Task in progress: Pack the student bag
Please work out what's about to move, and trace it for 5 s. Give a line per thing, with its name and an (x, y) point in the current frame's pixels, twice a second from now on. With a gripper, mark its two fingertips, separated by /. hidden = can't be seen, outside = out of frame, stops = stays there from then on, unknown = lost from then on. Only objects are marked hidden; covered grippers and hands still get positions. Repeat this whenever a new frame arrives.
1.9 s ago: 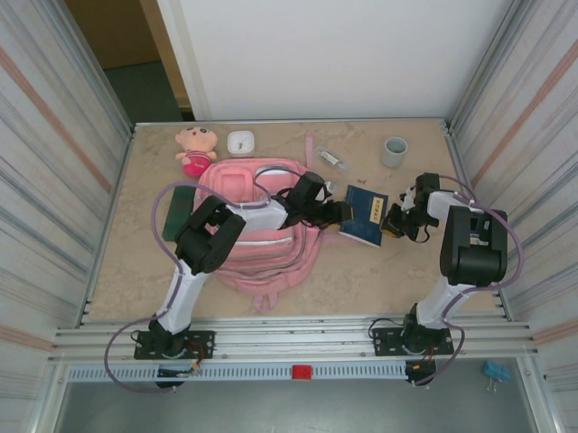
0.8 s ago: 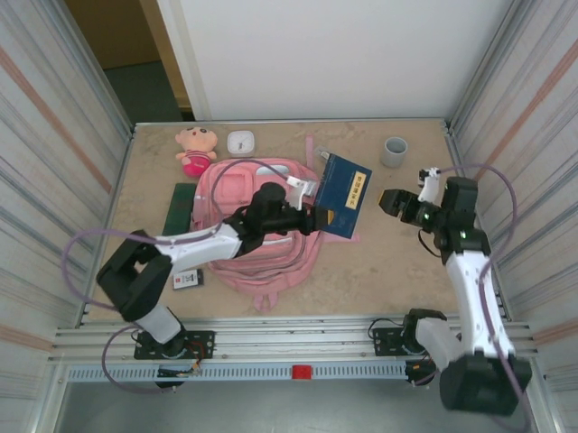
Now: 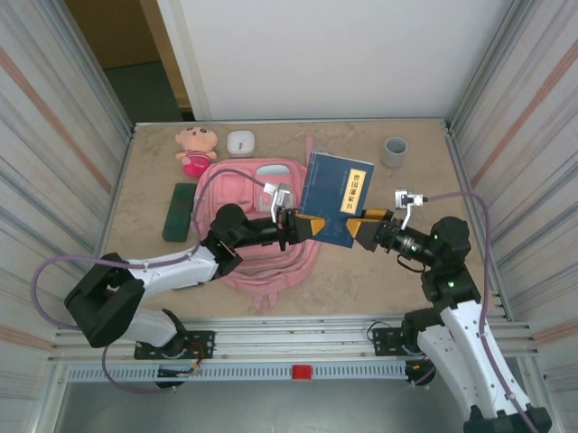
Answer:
dark blue book: (335, 199) (340, 205) (315, 241) (299, 262) (297, 256) (292, 239) (295, 225) (334, 198) (345, 197) (345, 202) (369, 202)
pink backpack: (259, 226) (259, 226) (259, 226) (259, 226) (259, 226) (259, 226) (259, 226) (259, 226) (259, 226) (258, 217) (269, 219)
robot's left gripper: (323, 219)/(324, 221) (317, 216)/(319, 224) (267, 217)/(279, 248) (270, 237)/(276, 267) (282, 257)/(282, 259) (266, 244)/(267, 247) (270, 235)/(271, 239) (254, 233)/(264, 256) (257, 235)/(264, 263) (258, 230)/(263, 251) (274, 224)/(274, 225)
robot's right gripper: (349, 222)/(357, 213) (350, 222)/(351, 221) (343, 243)/(344, 241) (325, 262)/(325, 260) (317, 257)/(317, 250) (328, 246)/(335, 224) (316, 232)/(316, 231) (354, 207)/(356, 206) (360, 213)/(361, 212) (359, 216)/(360, 215) (383, 211)/(384, 211)

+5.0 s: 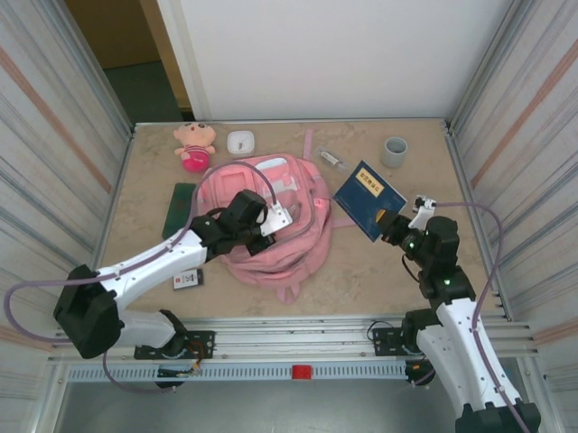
dark blue book: (369, 200) (362, 225) (340, 238) hidden hidden hidden hidden hidden hidden hidden hidden
pink backpack: (268, 219) (285, 221) (287, 218) (287, 218) (287, 217) (286, 217) (284, 217) (283, 217) stops
robot's left gripper: (272, 228)/(273, 228) (284, 199)/(284, 200) (284, 192)/(285, 192) (283, 189)/(284, 189) (283, 189)/(284, 189) (283, 189)/(283, 189) (283, 191)/(284, 191) (298, 221)/(299, 222) (292, 214)/(308, 229) (237, 219)/(258, 223) (230, 226)/(250, 226)
robot's right gripper: (380, 212)/(381, 212) (377, 229)/(379, 230) (356, 245)/(356, 247) (318, 233)/(319, 234) (303, 214)/(304, 215) (289, 208)/(297, 219) (313, 217)/(324, 231) (341, 220)/(359, 226) (322, 235)/(346, 223) (298, 284)/(306, 256) (295, 280)/(299, 252)

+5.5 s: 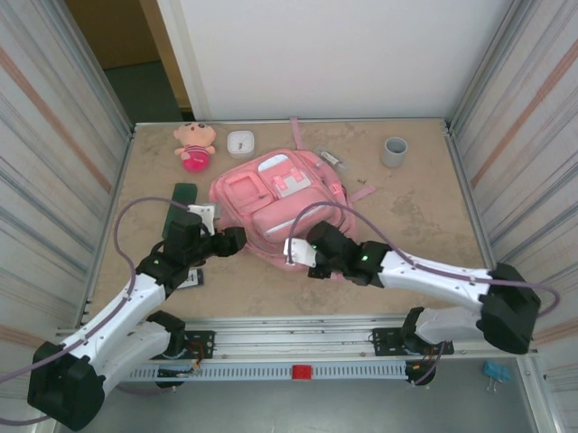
pink backpack: (283, 209) (284, 206) (286, 202) (286, 200) (287, 201) (288, 201) (289, 201) (289, 207) (289, 212) (293, 211) (297, 210)
robot's left gripper: (227, 231)/(245, 230) (237, 239)/(251, 241) (250, 239)/(258, 243) (266, 240)/(266, 240) (277, 244)/(277, 245) (288, 248)/(289, 249) (291, 251)/(291, 252) (270, 230)/(280, 254) (266, 229)/(276, 258) (284, 243)/(284, 245) (289, 244)/(290, 246)
robot's right gripper: (302, 254)/(303, 252) (316, 230)/(316, 229) (315, 230)/(316, 228) (317, 226)/(318, 225) (313, 225)/(314, 223) (309, 229)/(310, 228) (308, 233)/(309, 232) (314, 240)/(314, 239) (317, 249)/(317, 248) (323, 244)/(324, 243) (323, 233)/(335, 220)

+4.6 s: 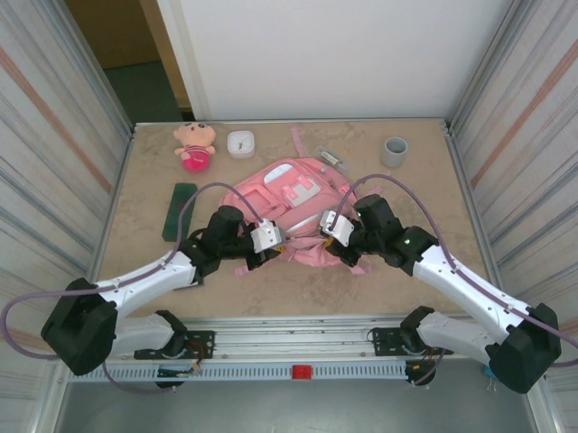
pink backpack: (294, 211) (298, 210) (304, 207) (306, 207) (307, 207) (307, 207) (306, 207) (302, 209) (289, 213) (285, 215) (285, 216)
robot's left gripper: (285, 244)/(285, 246) (290, 244)/(291, 246) (295, 242)/(295, 244) (296, 243)/(296, 244) (296, 242)/(297, 243) (296, 242)/(297, 243) (296, 242)/(297, 243) (292, 241)/(293, 242) (281, 242)/(285, 250) (265, 232)/(281, 248) (231, 237)/(251, 237)
robot's right gripper: (324, 243)/(325, 241) (318, 232)/(332, 220) (294, 252)/(311, 249) (304, 245)/(311, 245) (302, 244)/(314, 244) (311, 244)/(317, 244) (311, 244)/(313, 244) (330, 240)/(332, 240) (321, 251)/(322, 251) (312, 257)/(313, 257) (305, 264)/(307, 264)

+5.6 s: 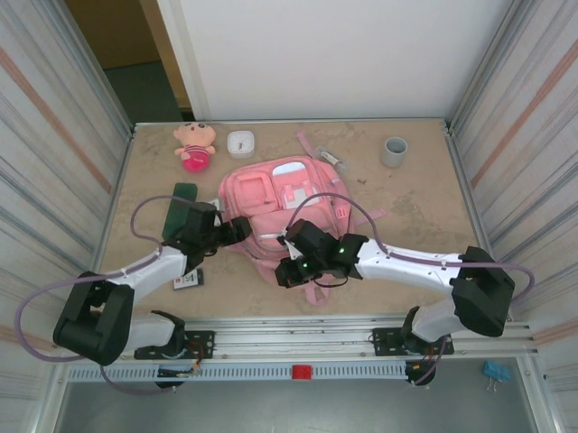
robot's left gripper: (230, 230)/(249, 223) (225, 228)/(240, 217) (237, 257)/(246, 245) (248, 250)/(249, 249) (238, 248)/(239, 247) (237, 247)/(238, 246) (224, 241)/(239, 232) (266, 241)/(279, 259) (285, 253)/(288, 267) (287, 256)/(288, 257) (273, 252)/(276, 263)
robot's right gripper: (276, 281)/(277, 280) (262, 273)/(263, 273) (260, 273)/(262, 273) (260, 274)/(261, 274) (276, 268)/(277, 268) (297, 265)/(299, 265) (304, 268)/(305, 268) (303, 268)/(304, 268) (301, 268)/(302, 267) (321, 254)/(322, 254) (325, 255)/(326, 256)

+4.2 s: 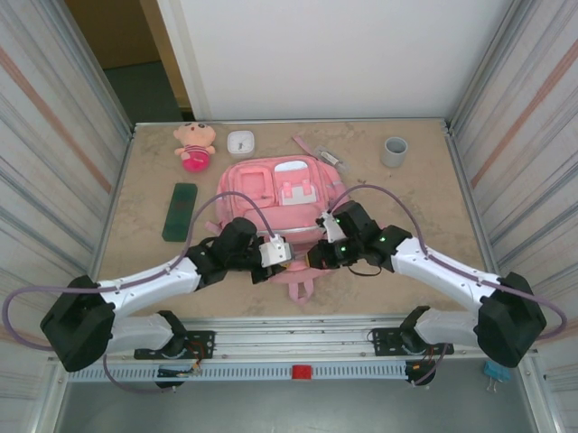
pink backpack: (283, 217) (282, 218) (280, 222) (277, 223) (274, 227) (272, 229) (270, 230) (269, 231) (271, 231) (276, 231) (276, 232)
robot's left gripper: (289, 259)/(289, 261) (280, 257)/(280, 258) (281, 250)/(285, 270) (297, 256)/(298, 263) (287, 259)/(288, 262) (296, 250)/(299, 271) (298, 258)/(298, 261) (293, 263)/(293, 265) (290, 254)/(292, 272) (277, 245)/(283, 271) (276, 239)/(282, 263)
robot's right gripper: (306, 262)/(307, 262) (326, 253)/(327, 253) (319, 262)/(320, 262) (311, 263)/(312, 263) (331, 249)/(332, 249) (317, 262)/(318, 262) (318, 256)/(319, 256) (332, 240)/(333, 240) (336, 226)/(341, 227) (343, 215)/(354, 216) (336, 228)/(348, 229)

